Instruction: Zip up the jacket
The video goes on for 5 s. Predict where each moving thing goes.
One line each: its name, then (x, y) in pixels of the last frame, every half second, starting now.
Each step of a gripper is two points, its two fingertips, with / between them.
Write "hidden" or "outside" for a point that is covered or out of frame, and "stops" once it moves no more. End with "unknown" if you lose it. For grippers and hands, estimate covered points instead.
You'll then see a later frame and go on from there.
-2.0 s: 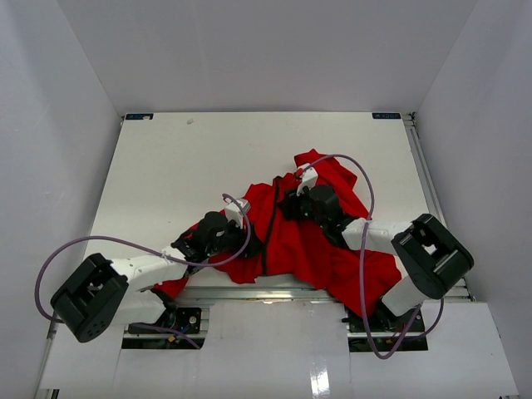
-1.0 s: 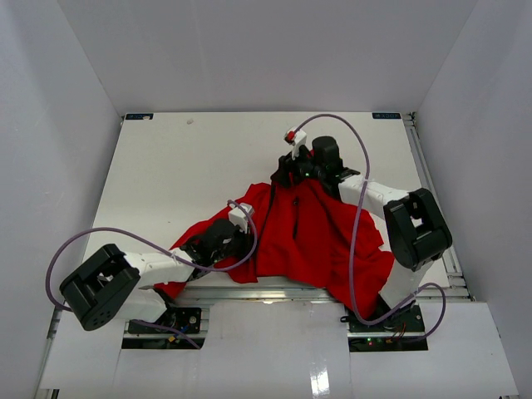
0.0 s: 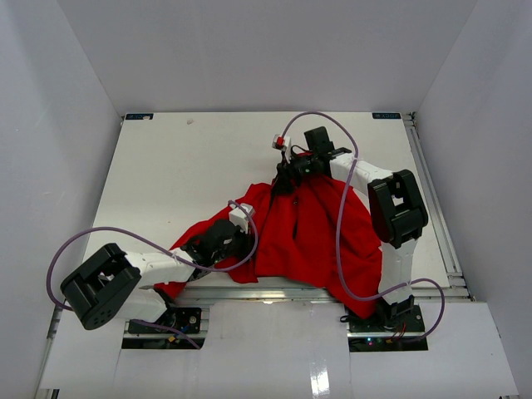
red jacket: (290, 235) (290, 235) (289, 235) (289, 235) (289, 235) (290, 234) (292, 228) (290, 220) (280, 212) (285, 215) (287, 216)
robot's left gripper: (260, 244)/(260, 244) (260, 244)/(260, 244) (258, 243)/(258, 243) (257, 243)/(257, 243) (257, 243)/(257, 243) (256, 240)/(256, 240) (252, 235)/(252, 235) (235, 210)/(235, 210) (218, 201)/(218, 201) (223, 209)/(235, 212) (266, 184)/(278, 192)
robot's right gripper: (270, 192)/(273, 183) (272, 190)/(272, 189) (272, 189)/(272, 189) (270, 192)/(271, 192) (270, 194)/(270, 194) (270, 178)/(270, 178) (286, 153)/(286, 153) (289, 136)/(289, 136) (299, 128)/(299, 128) (317, 136)/(317, 136) (298, 149)/(298, 149)

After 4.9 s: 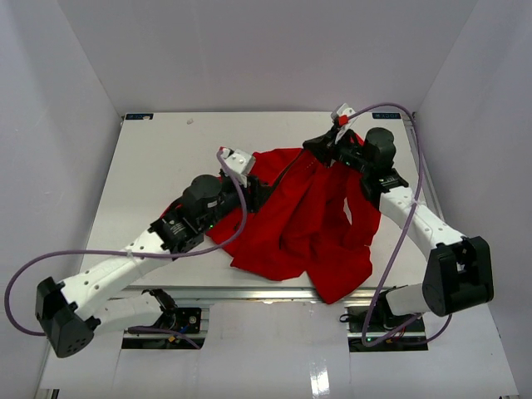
red jacket: (289, 214) (279, 222) (268, 226) (255, 216) (261, 206) (264, 198) (273, 188) (281, 190) (281, 189) (284, 186) (286, 185)
robot's left gripper: (256, 179)/(269, 186) (273, 191)/(282, 197) (261, 203)/(261, 203) (248, 200)/(248, 200) (240, 202)/(240, 202) (225, 188)/(225, 188) (242, 194)/(246, 196) (260, 216)/(264, 219) (268, 221)/(273, 224) (273, 202)/(292, 212) (249, 170)/(275, 181)
robot's right gripper: (303, 143)/(303, 143) (291, 157)/(291, 157) (282, 155)/(282, 155) (282, 136)/(282, 136) (310, 110)/(310, 110) (319, 110)/(319, 110) (341, 95)/(341, 95) (329, 98)/(332, 98) (328, 104)/(343, 103) (317, 123)/(336, 121) (312, 162)/(335, 159)

